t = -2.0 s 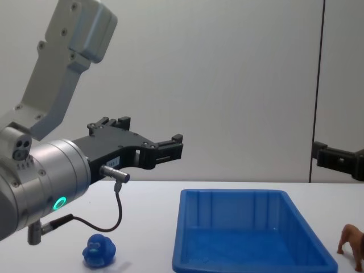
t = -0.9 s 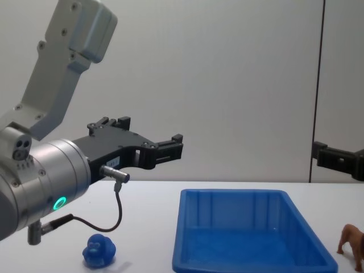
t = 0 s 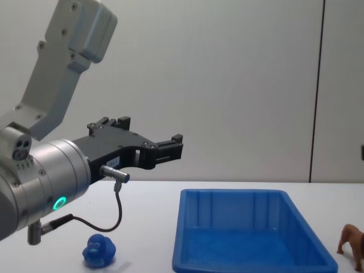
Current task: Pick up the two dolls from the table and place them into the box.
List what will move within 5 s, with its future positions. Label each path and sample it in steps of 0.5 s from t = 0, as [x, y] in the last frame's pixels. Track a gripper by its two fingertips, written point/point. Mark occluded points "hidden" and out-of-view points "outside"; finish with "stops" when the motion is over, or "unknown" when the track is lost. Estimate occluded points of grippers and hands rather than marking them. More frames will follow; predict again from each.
pink toy pig: hidden hidden hidden hidden hidden hidden hidden hidden [321, 152] [270, 182] [271, 216]
robot's right gripper: outside outside outside outside outside outside outside outside [313, 154]/[329, 149] [259, 193]/[276, 186] [248, 209]/[282, 194]

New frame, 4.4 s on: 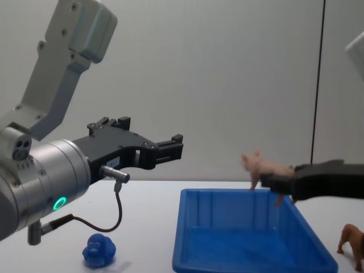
pink toy pig: [270, 175] [271, 209] [272, 243] [273, 270] stops
brown toy lion: [357, 245] [357, 245] [357, 245] [357, 245] [357, 245] [357, 245] [354, 235] [349, 210] [309, 169] [251, 239] [217, 251]
robot's right gripper: [267, 184]/[281, 178] [247, 210]/[277, 196] [275, 195]/[315, 179] [332, 201]/outside [356, 227]/outside [344, 246]/outside [347, 246]/outside [347, 214]/outside [303, 168]/[319, 161] [247, 185]/[268, 174] [234, 193]/[271, 172]

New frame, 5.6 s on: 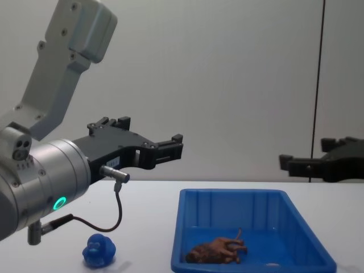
blue rubber duck: [99, 251] [99, 251] [99, 251] [99, 251] [99, 251] [99, 248] [98, 241] [106, 235] [152, 231] [198, 227] [226, 225]
robot's left gripper: [123, 125]/[172, 142] [110, 134]/[158, 152] [91, 176]/[137, 192] [82, 214]/[125, 228] [73, 229]/[113, 242] [72, 241]/[105, 252] [77, 244]/[100, 251] [91, 225]/[106, 231] [125, 181]/[137, 186] [186, 149]/[204, 156] [214, 131]/[251, 143]
robot's right gripper: [287, 165]/[326, 148] [309, 156]/[349, 140] [316, 153]/[356, 137] [318, 152]/[358, 136] stops

